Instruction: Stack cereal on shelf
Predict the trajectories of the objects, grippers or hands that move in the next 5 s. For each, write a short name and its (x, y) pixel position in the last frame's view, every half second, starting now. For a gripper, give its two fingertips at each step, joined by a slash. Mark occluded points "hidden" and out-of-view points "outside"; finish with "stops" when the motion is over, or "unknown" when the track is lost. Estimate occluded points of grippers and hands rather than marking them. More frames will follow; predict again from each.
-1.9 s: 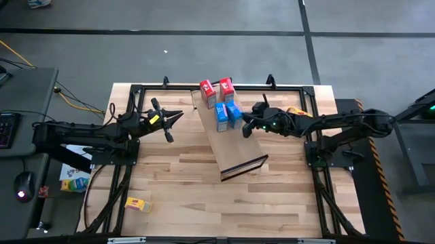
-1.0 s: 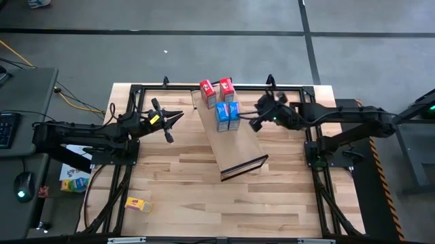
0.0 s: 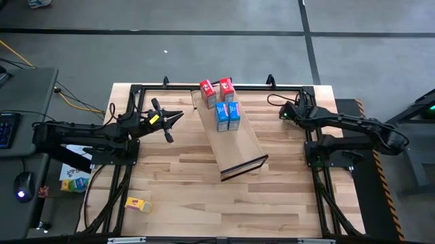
yellow cereal box: hidden hidden hidden (292, 151) (288, 163) (289, 167) (288, 167) (286, 169) (285, 170) stops
robot's right gripper: (296, 113)/(296, 113) (290, 111)/(290, 111) (279, 129)/(279, 129) (282, 151)/(282, 151) (285, 171)/(285, 171) (282, 194)/(282, 194) (280, 172)/(280, 172) (276, 176)/(276, 176) (278, 178)/(278, 178) (279, 180)/(279, 180) (271, 178)/(271, 178)

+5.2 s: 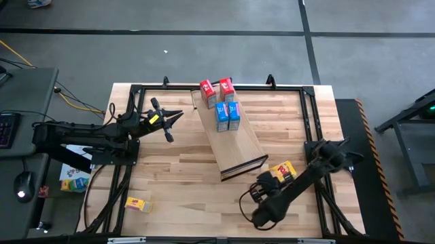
yellow cereal box: (283, 171) (283, 171) (283, 171) (283, 171) (283, 171) (283, 170) (279, 169) (275, 167) stops
robot's right gripper: (270, 177)/(270, 177) (267, 179)/(267, 179) (271, 176)/(271, 176) (270, 174)/(270, 174) (272, 175)/(272, 175) (271, 180)/(271, 180) (271, 184)/(271, 184) (270, 189)/(270, 189) (259, 189)/(259, 189) (275, 151)/(278, 149) (281, 141)/(286, 131)

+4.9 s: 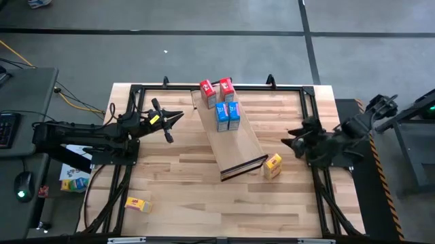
yellow cereal box: (273, 166) (273, 166) (273, 166) (273, 166) (271, 171) (268, 182) (261, 183) (246, 148) (248, 129) (245, 132) (243, 133)
robot's right gripper: (281, 140)/(288, 133) (278, 156)/(280, 142) (279, 163)/(277, 149) (277, 167)/(274, 153) (277, 169)/(273, 157) (280, 173)/(279, 167) (266, 184)/(264, 181) (254, 142)/(254, 135) (251, 134)/(255, 129) (249, 133)/(254, 130) (246, 135)/(251, 132)

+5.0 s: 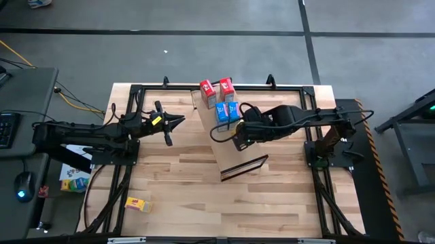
robot's left gripper: (184, 116)/(185, 118) (184, 116)/(185, 118) (184, 116)/(185, 118) (184, 116)/(185, 118) (184, 116)/(185, 118) (185, 117)/(185, 118) (185, 117)/(185, 118) (185, 119)/(185, 121) (185, 125)/(185, 127) stops
robot's right gripper: (246, 135)/(251, 132) (246, 136)/(251, 133) (244, 136)/(249, 133) (246, 134)/(251, 132) (244, 136)/(250, 133) (242, 136)/(251, 131) (240, 142)/(251, 136) (247, 135)/(255, 125) (285, 124)/(294, 117) (265, 140)/(268, 128) (267, 132)/(272, 121)

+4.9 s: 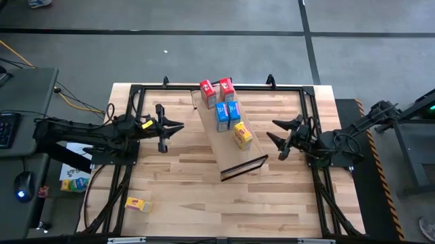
robot's left gripper: (184, 125)/(184, 126) (185, 119)/(185, 133) (179, 151)/(174, 167) (164, 194)/(157, 212) (151, 200)/(147, 218) (144, 198)/(141, 215) (141, 195)/(136, 212) (141, 197)/(137, 213) (144, 196)/(139, 211) (144, 198)/(141, 207) (170, 179)/(168, 186)

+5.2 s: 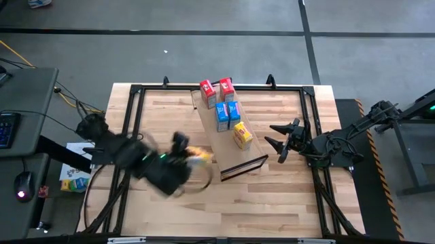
yellow cereal box: (196, 157) (217, 151) (226, 148) (228, 146) (228, 146) (227, 146) (227, 146) (227, 146) (227, 146) (231, 145) (234, 144)
robot's left gripper: (193, 155)/(191, 163) (219, 143)/(215, 150) (224, 146)/(219, 153) (229, 141)/(222, 152) (228, 130)/(222, 142) (217, 142)/(215, 150) (215, 158)/(215, 158) (220, 156)/(220, 156) (220, 155)/(220, 155) (224, 150)/(224, 150) (224, 150)/(224, 150)

